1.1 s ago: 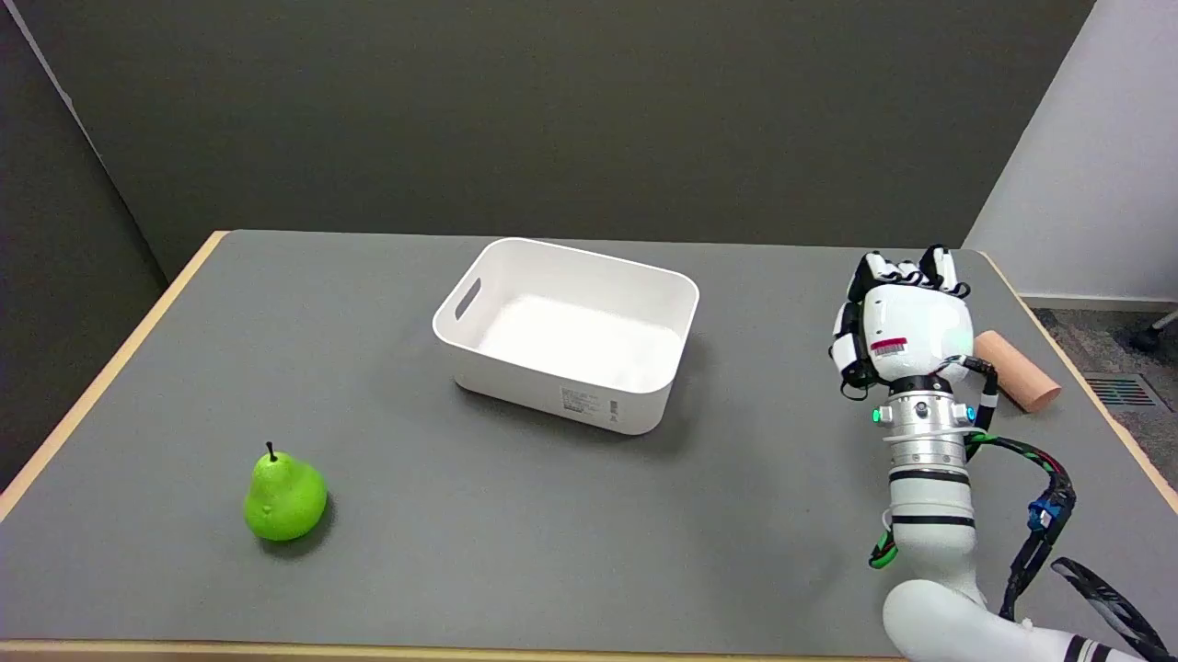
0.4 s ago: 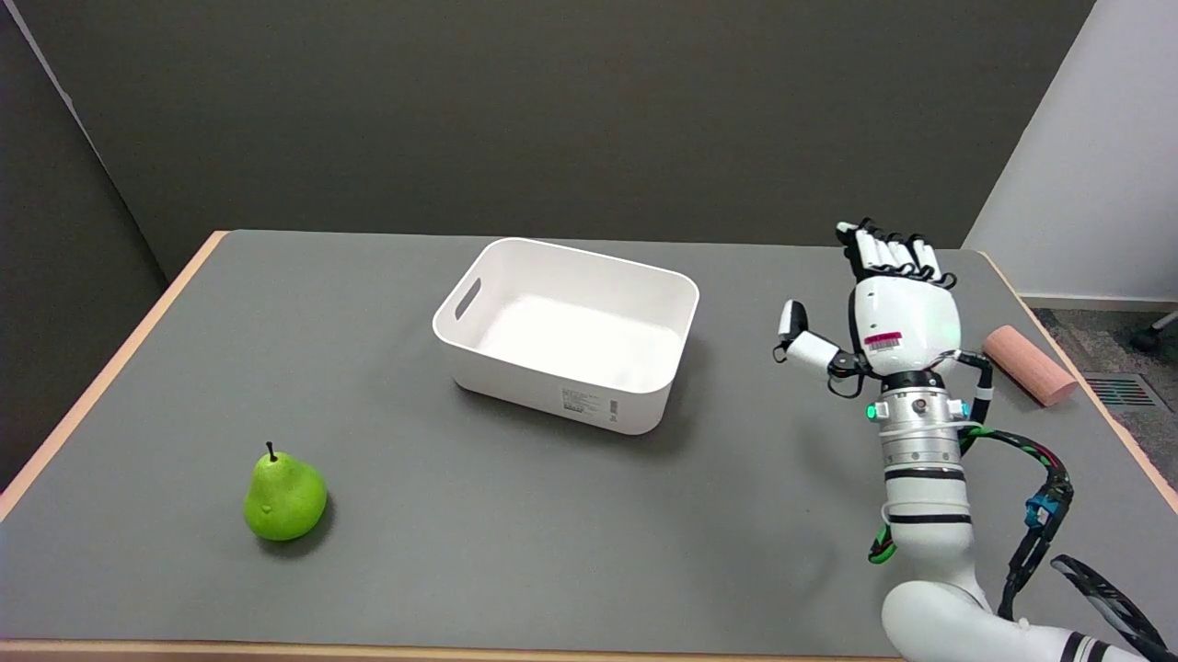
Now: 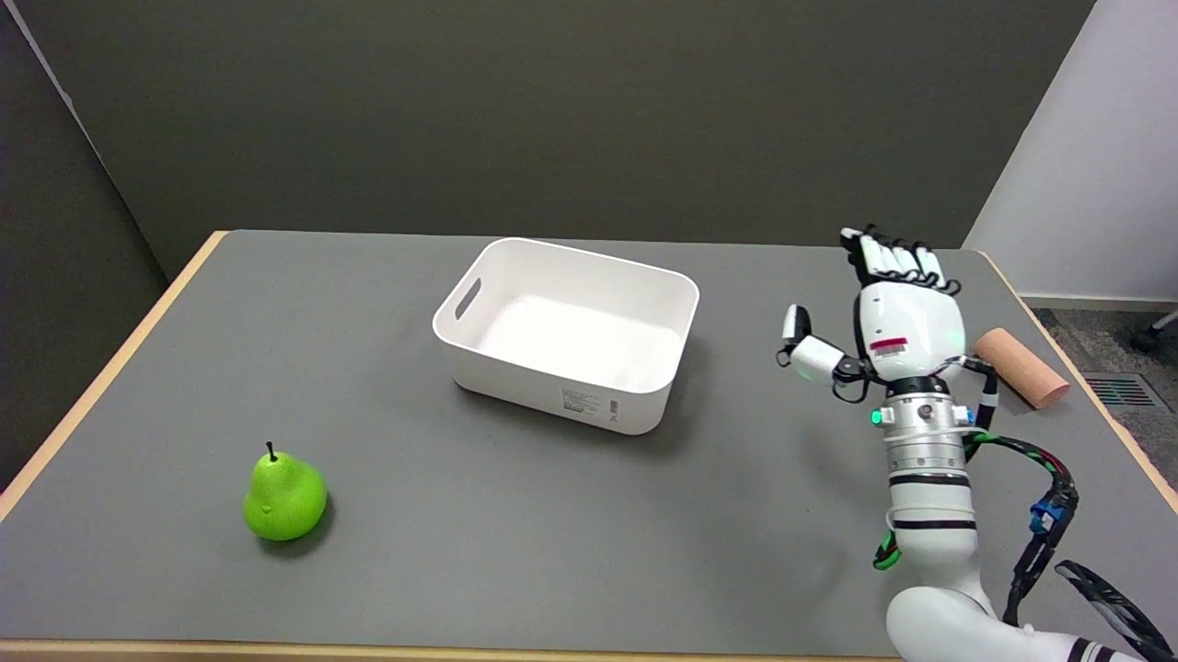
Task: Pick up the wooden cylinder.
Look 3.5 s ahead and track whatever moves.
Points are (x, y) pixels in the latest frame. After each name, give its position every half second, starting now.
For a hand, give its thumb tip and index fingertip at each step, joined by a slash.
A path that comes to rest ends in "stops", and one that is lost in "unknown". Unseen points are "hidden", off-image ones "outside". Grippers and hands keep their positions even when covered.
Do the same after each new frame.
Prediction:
wooden cylinder: (1022, 368) hidden (959, 384) (937, 392) (933, 393) (930, 393) (928, 392) (929, 375)
white robot hand: (797, 307)/(847, 232) (882, 349)/(948, 291) (922, 373)/(990, 324) (907, 390)/(970, 342) (903, 394)/(961, 349) (901, 396)/(949, 359) (896, 393)/(943, 366) (896, 382)/(944, 349)

